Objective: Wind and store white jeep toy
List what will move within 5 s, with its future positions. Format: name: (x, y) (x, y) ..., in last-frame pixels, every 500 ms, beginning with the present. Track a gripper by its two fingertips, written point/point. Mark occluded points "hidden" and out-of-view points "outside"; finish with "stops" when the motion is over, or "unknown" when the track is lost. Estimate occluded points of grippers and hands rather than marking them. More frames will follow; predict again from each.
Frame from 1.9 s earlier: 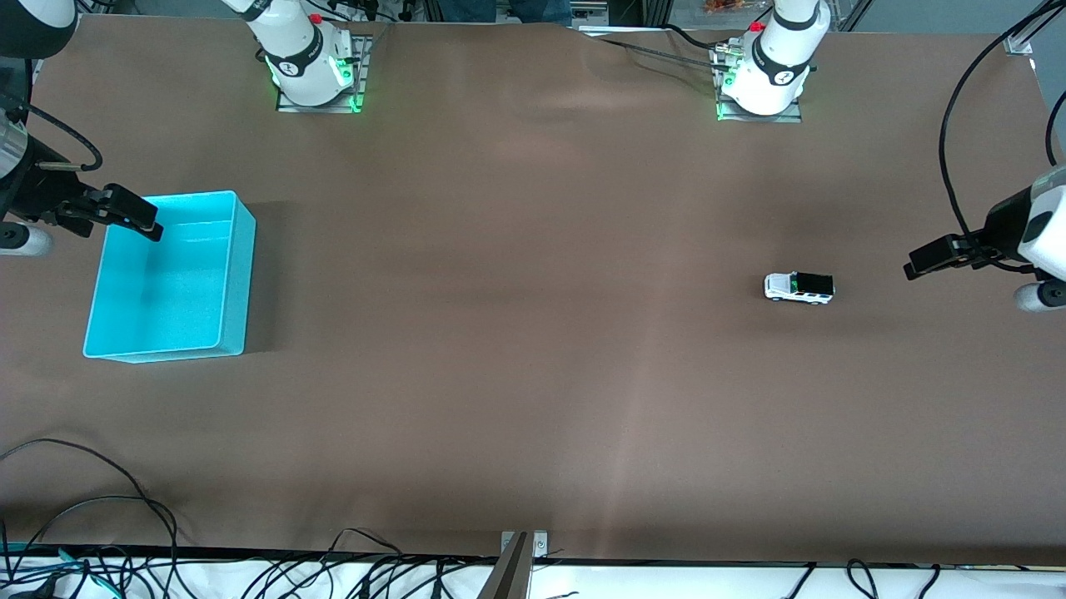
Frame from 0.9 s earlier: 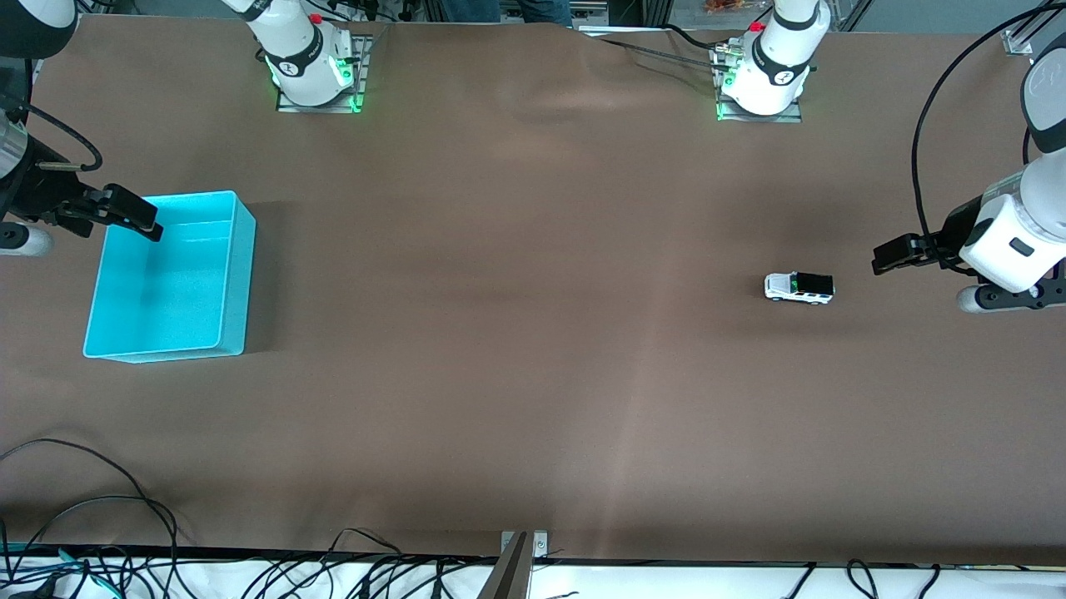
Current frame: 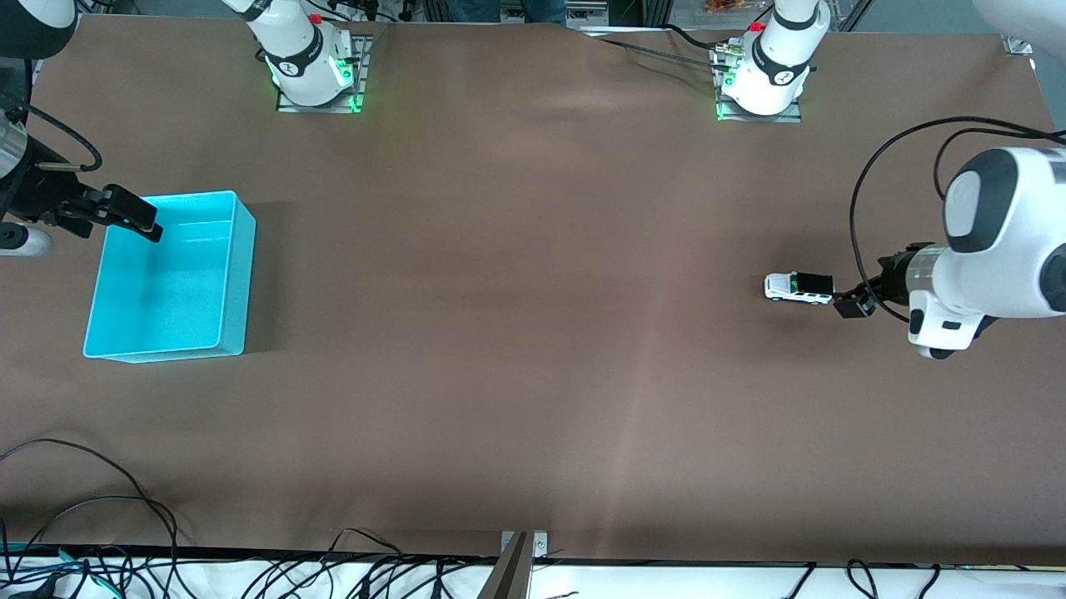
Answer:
white toy jeep: (798, 288) (798, 288) (798, 288) (798, 288) (795, 289) (790, 291) (762, 293) (737, 289) (761, 291) (796, 295) (831, 299)
robot's left gripper: (838, 297)/(880, 264) (821, 312)/(839, 268) (825, 319)/(826, 275) (817, 307)/(816, 265) (814, 306)/(809, 268) (804, 298)/(802, 277) (773, 302)/(770, 281) (741, 294)/(738, 273) (756, 297)/(754, 276) (795, 302)/(792, 281) (843, 305)/(840, 284)

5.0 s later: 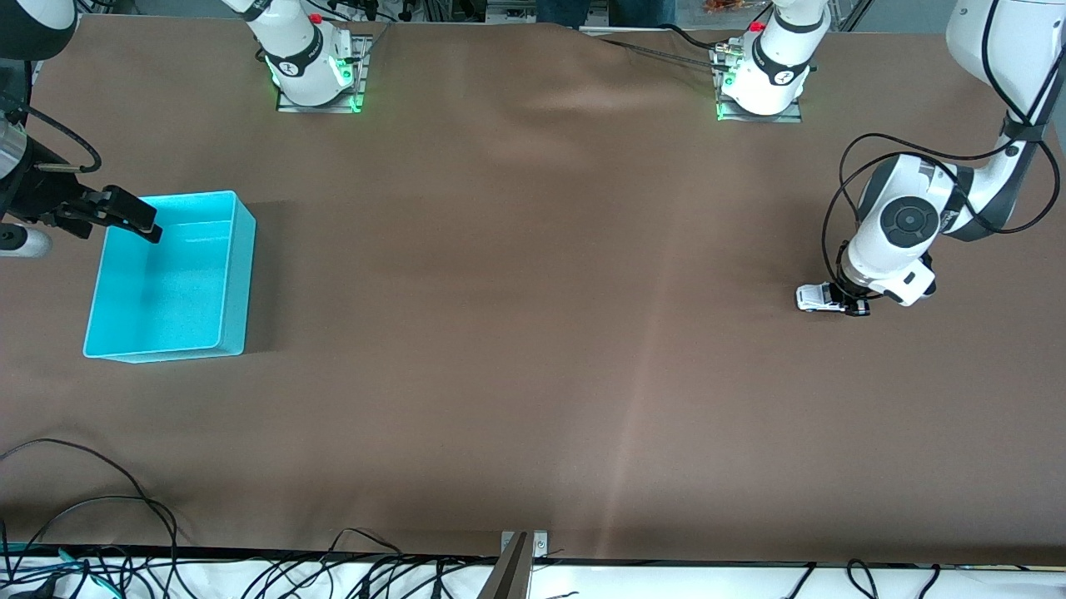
white toy jeep: (831, 299) (823, 298) (816, 297) (793, 295) (746, 294) (687, 292) (613, 289) (528, 288) (451, 286) (397, 285) (353, 285)
robot's left gripper: (843, 305)/(840, 284) (846, 306)/(842, 285) (859, 324)/(853, 282) (891, 315)/(895, 269) (925, 325)/(947, 277) (939, 324)/(987, 288) (949, 312)/(1007, 294) stops

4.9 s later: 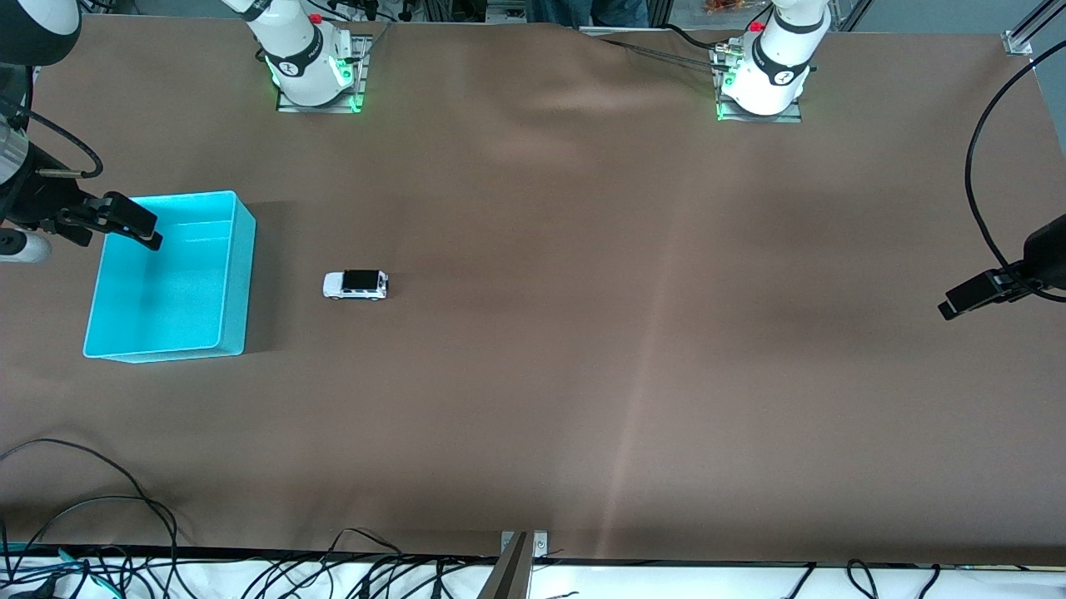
robot's left gripper: (946, 311)/(1004, 295) (943, 309)/(1002, 292) (941, 306)/(1000, 290) (943, 301)/(1003, 284) (919, 269)/(985, 252) (900, 249)/(962, 237) (886, 249)/(949, 239) (890, 246)/(956, 244) (895, 243)/(963, 249) stops
robot's right gripper: (92, 240)/(155, 244) (91, 241)/(155, 245) (92, 243)/(155, 248) (106, 250)/(166, 257) (124, 256)/(182, 263) (191, 272)/(239, 284) (246, 256)/(285, 276) (279, 250)/(299, 285) (321, 253)/(330, 292) (347, 259)/(353, 297) (345, 268)/(350, 303)

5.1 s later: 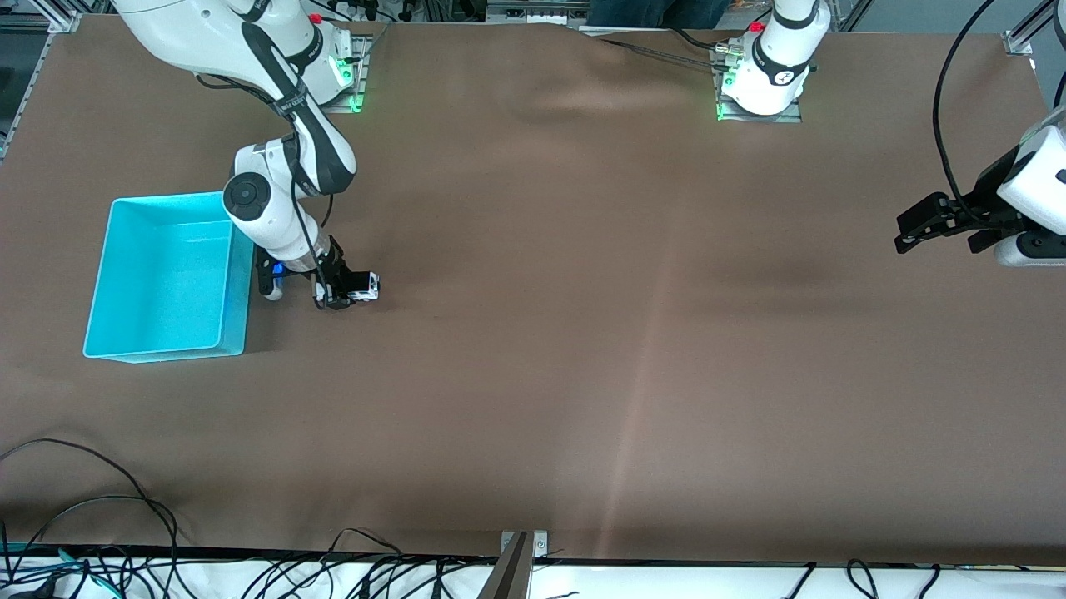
white toy jeep: (346, 288) (331, 304) (255, 281) (211, 253) (181, 246) (174, 253) stops
robot's right gripper: (346, 274)/(349, 303) (330, 294)/(331, 315) (252, 271)/(258, 294) (210, 238)/(230, 253) (160, 232)/(181, 243) (163, 246)/(183, 257) (168, 247)/(187, 257) (167, 248)/(187, 260) (142, 240)/(178, 262) (101, 214)/(140, 239) (104, 193)/(149, 215)

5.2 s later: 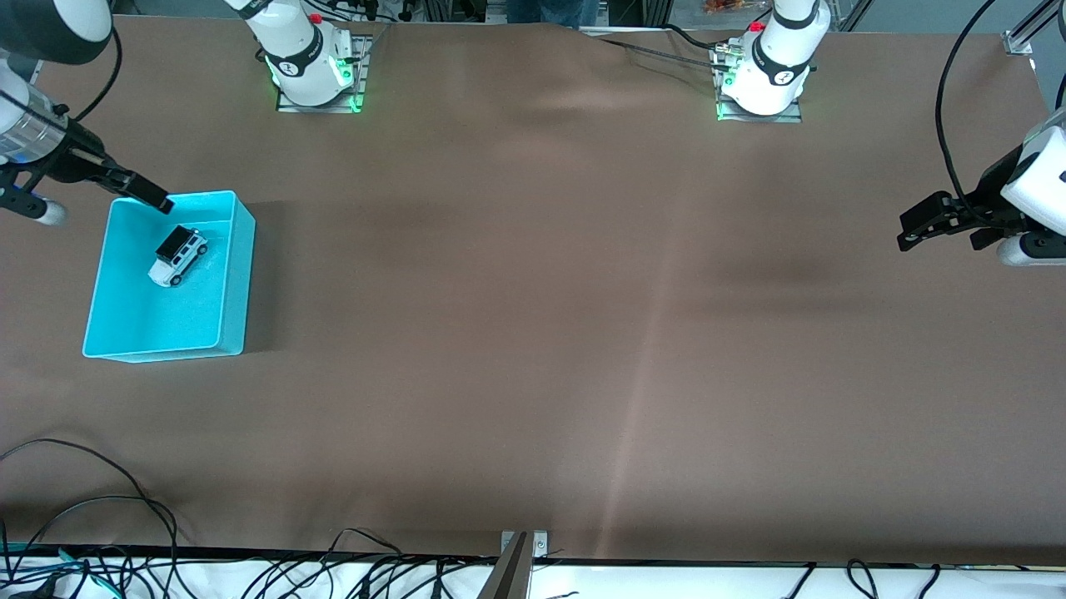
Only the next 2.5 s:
robot's right gripper: (120, 189)/(167, 208) (142, 189)/(194, 206) (99, 186)/(158, 193) (91, 187)/(153, 189) (59, 194)/(120, 197) (57, 195)/(120, 197)

